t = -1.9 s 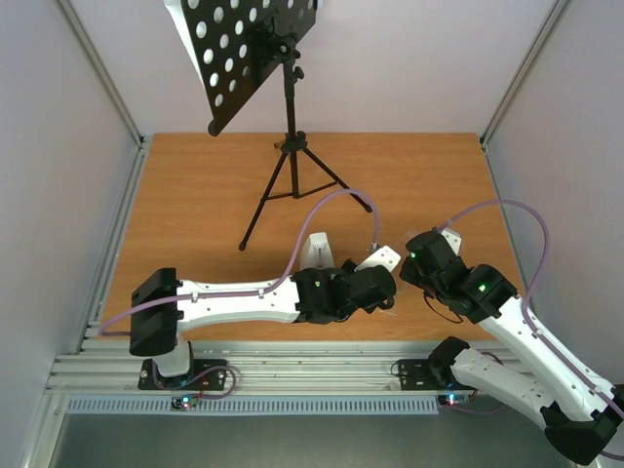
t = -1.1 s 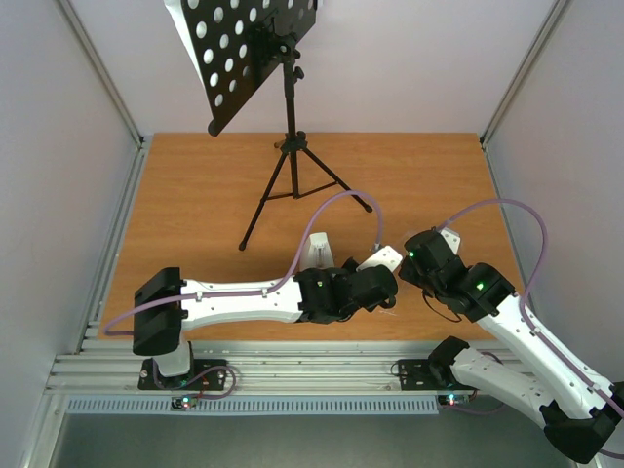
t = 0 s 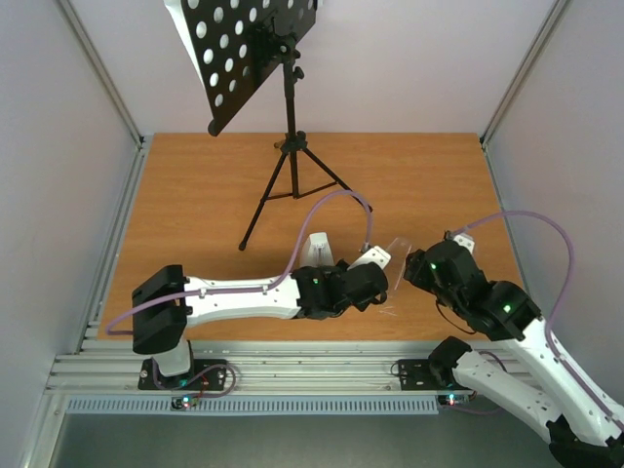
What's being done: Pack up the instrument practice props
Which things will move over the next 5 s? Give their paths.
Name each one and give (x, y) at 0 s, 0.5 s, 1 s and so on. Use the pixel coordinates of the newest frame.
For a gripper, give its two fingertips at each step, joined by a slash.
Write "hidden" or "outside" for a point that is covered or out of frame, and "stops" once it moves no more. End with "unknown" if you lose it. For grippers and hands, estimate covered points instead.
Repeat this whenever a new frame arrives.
clear plastic metronome cover: (390, 269) (379, 268) (371, 258) (368, 259) (366, 257) (365, 254) stops
robot's left gripper: (367, 274)/(367, 274) (354, 276)/(355, 277) (346, 272)/(346, 273) (344, 275)/(344, 275) (343, 273)/(343, 273) (343, 270)/(343, 270) stops
robot's right gripper: (407, 261)/(433, 264) (418, 266)/(455, 256) (382, 272)/(400, 240) (367, 260)/(376, 227) (363, 257)/(367, 226) (364, 256)/(365, 226) (364, 255)/(364, 226) (361, 254)/(361, 228) (359, 252)/(361, 228) (358, 246)/(361, 225) (357, 244)/(360, 226)

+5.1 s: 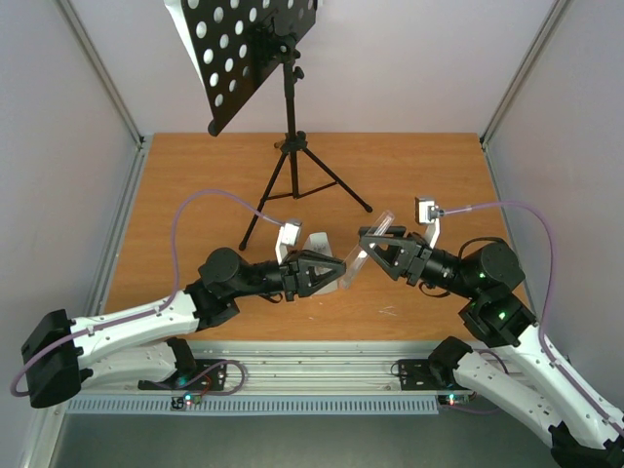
clear plastic metronome cover: (366, 251) (379, 263) (388, 273) (388, 274) (388, 274) (387, 272) (380, 271) (362, 272) (348, 263) (343, 257) (340, 257)
robot's left gripper: (345, 264)/(344, 268) (305, 268)/(320, 279) (294, 294)/(320, 302) (298, 288)/(326, 299) (318, 285)/(342, 302) (326, 283)/(348, 303) (281, 247)/(306, 257) (260, 245)/(289, 254) stops
robot's right gripper: (358, 244)/(361, 227) (381, 259)/(395, 243) (375, 267)/(393, 254) (375, 269)/(393, 256) (377, 268)/(395, 256) (375, 268)/(394, 254) (366, 265)/(385, 250) (347, 272)/(366, 255) (337, 260)/(355, 244) (329, 257)/(346, 240) (326, 256)/(341, 238)

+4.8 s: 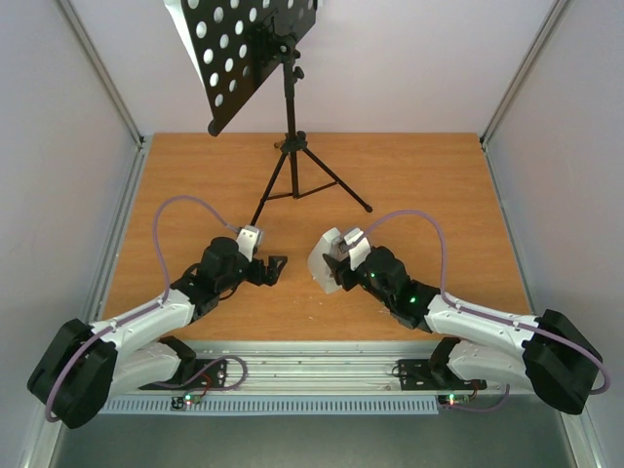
robot's right gripper: (326, 257)/(342, 239) (325, 256)/(341, 238) (324, 256)/(339, 238) (323, 256)/(338, 238) (322, 257)/(336, 238) (322, 257)/(337, 238) (322, 261)/(339, 239) (323, 260)/(339, 240) (323, 269)/(341, 243) (323, 273)/(344, 243) (327, 269)/(350, 240)

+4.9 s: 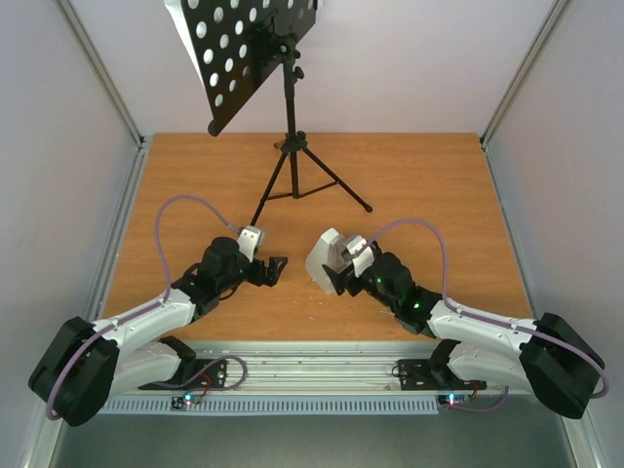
robot's left gripper: (257, 248)/(286, 259) (256, 245)/(285, 256) (258, 247)/(286, 261) (294, 222)/(322, 245) (309, 221)/(338, 242) (315, 222)/(345, 245) (317, 227)/(345, 248) (322, 230)/(342, 247) (326, 233)/(341, 247) (321, 235)/(343, 255) (303, 229)/(333, 253)
robot's right gripper: (326, 269)/(349, 239) (333, 271)/(357, 242) (374, 272)/(407, 248) (373, 272)/(406, 250) (374, 272)/(408, 250) (374, 273)/(408, 251) (374, 273)/(408, 251) (375, 273)/(408, 252) (375, 273)/(408, 252) (374, 274)/(408, 252) (351, 273)/(378, 245)

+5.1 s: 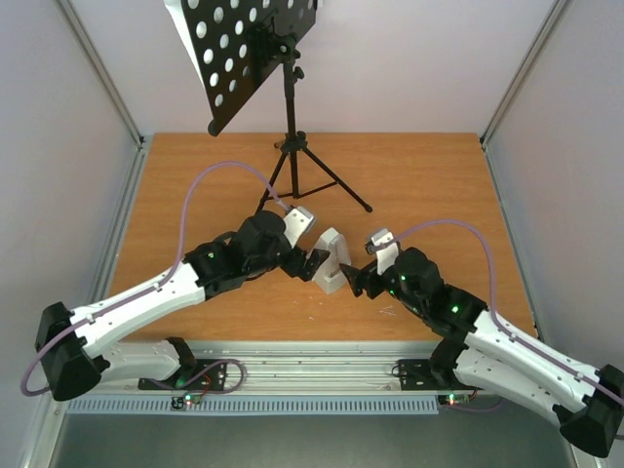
robot's left gripper: (298, 230)/(328, 254) (280, 234)/(312, 253) (279, 235)/(310, 252) (284, 236)/(314, 253) (293, 238)/(318, 252) (298, 237)/(320, 249) (300, 238)/(320, 249) (300, 238)/(320, 249) (301, 240)/(320, 251) (301, 241)/(320, 252) (294, 237)/(316, 249)
robot's right gripper: (343, 269)/(369, 241) (330, 253)/(350, 230) (331, 251)/(347, 232) (331, 251)/(342, 236) (331, 250)/(341, 236) (331, 250)/(340, 236) (331, 249)/(342, 236) (331, 248)/(341, 236) (329, 248)/(340, 236) (327, 247)/(338, 233) (332, 266)/(353, 240)

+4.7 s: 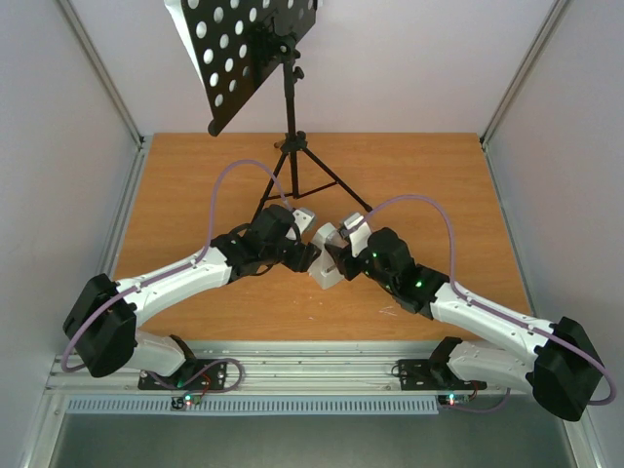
white metronome: (327, 256) (326, 256) (326, 256) (326, 256) (325, 256) (326, 259) (328, 264) (326, 265) (315, 263) stops
clear plastic metronome cover: (334, 252) (334, 252) (334, 252) (333, 252) (333, 251) (333, 253) (334, 259) (332, 260) (324, 258) stops
robot's left gripper: (301, 241)/(320, 252) (287, 232)/(316, 249) (317, 216)/(344, 238) (316, 217)/(344, 241) (320, 222)/(339, 238) (324, 231)/(338, 244) (326, 238)/(344, 259) (325, 240)/(339, 255) (302, 237)/(321, 246) (291, 238)/(324, 253) (278, 253)/(302, 264)
robot's right gripper: (326, 249)/(339, 233) (340, 266)/(364, 239) (361, 269)/(393, 245) (364, 271)/(395, 247) (364, 272)/(395, 248) (363, 273)/(394, 249) (362, 276)/(392, 252) (364, 278)/(394, 254) (365, 279)/(396, 255) (367, 281)/(398, 258) (365, 288)/(394, 268)

